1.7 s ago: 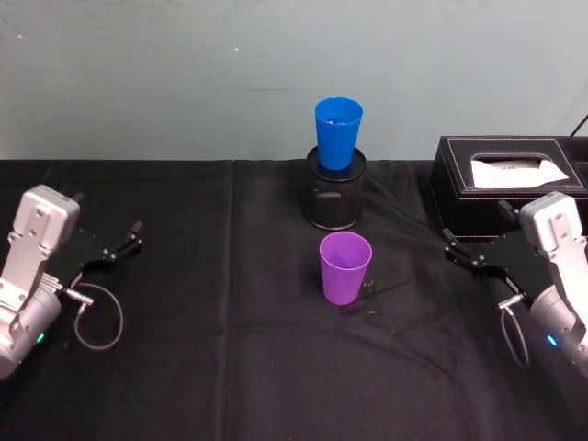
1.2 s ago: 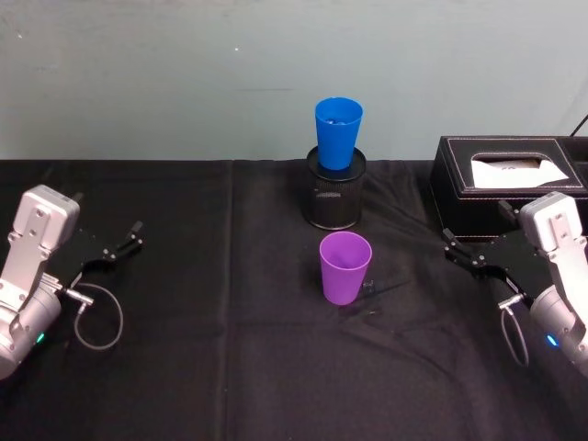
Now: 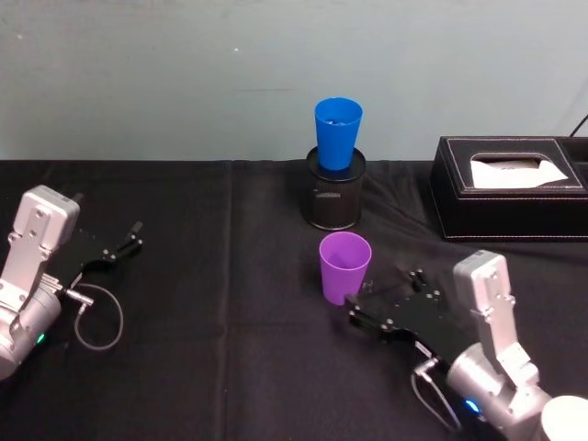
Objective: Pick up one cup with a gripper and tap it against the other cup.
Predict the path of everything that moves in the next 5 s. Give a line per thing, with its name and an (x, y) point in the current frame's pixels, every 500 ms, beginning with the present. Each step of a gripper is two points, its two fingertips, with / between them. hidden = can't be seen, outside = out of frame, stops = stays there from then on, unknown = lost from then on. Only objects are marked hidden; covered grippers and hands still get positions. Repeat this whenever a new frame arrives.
purple plastic cup: (345, 266) (344, 264) (343, 261) (362, 231) (367, 223) stops
robot's right gripper: (352, 299)/(399, 269) (319, 274)/(367, 248) (318, 263)/(355, 243) (337, 223)/(374, 205) (341, 219)/(378, 200) stops

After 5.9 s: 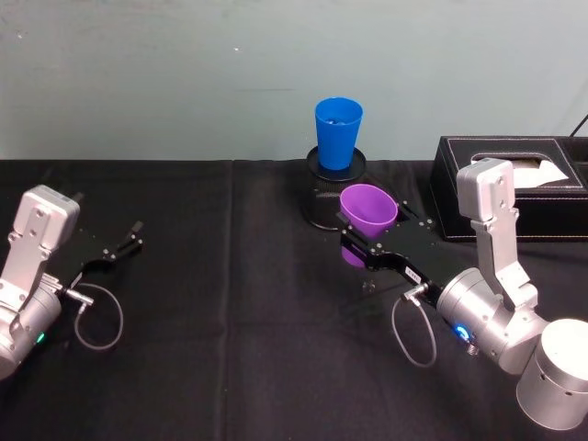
purple plastic cup: (366, 223) (366, 223) (366, 223) (366, 223) (366, 223) (366, 223) (366, 223) (366, 223) (362, 211) (356, 191) (349, 171)
robot's right gripper: (340, 218)/(377, 200) (340, 218)/(377, 200) (340, 218)/(377, 200) (340, 218)/(377, 200) (340, 218)/(377, 200) (340, 218)/(377, 200) (340, 218)/(377, 200) (340, 218)/(377, 200) (337, 206)/(374, 188) (326, 176)/(362, 161) (323, 162)/(360, 149)

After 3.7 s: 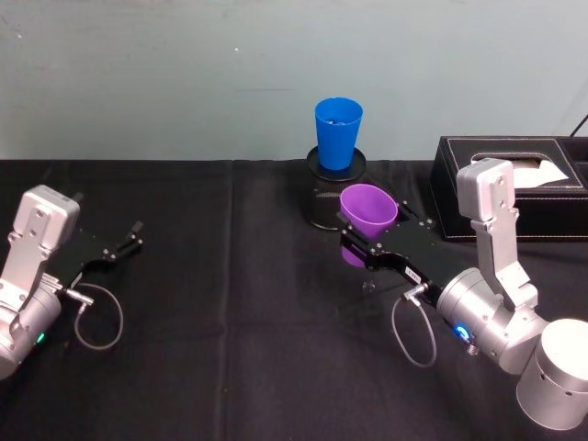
purple plastic cup: (366, 223) (359, 203) (353, 183) (349, 164) (345, 170) (343, 170) (346, 162) stops
robot's right gripper: (340, 218)/(377, 200) (333, 189)/(371, 173) (322, 171)/(359, 157) (325, 157)/(362, 145) (319, 157)/(356, 144) (320, 162)/(356, 149) (322, 151)/(358, 139) stops

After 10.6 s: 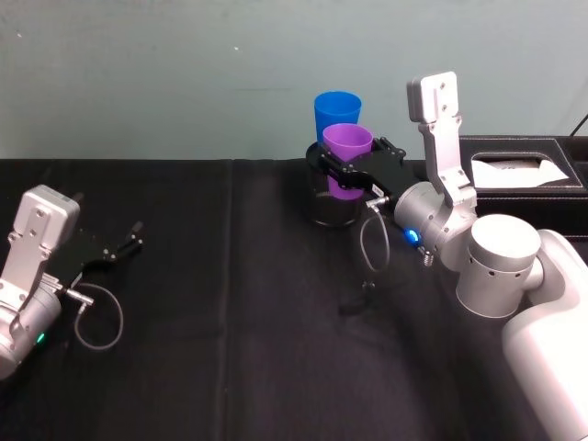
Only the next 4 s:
purple plastic cup: (347, 160) (347, 160) (349, 191) (340, 241) (338, 257) (338, 263) (338, 268) stops
robot's right gripper: (323, 149)/(359, 138) (323, 149)/(359, 138) (325, 179)/(362, 166) (315, 243)/(351, 223) (311, 256)/(348, 237) (308, 254)/(358, 231) (373, 185)/(431, 169) (397, 215)/(453, 202) (397, 215)/(453, 202)

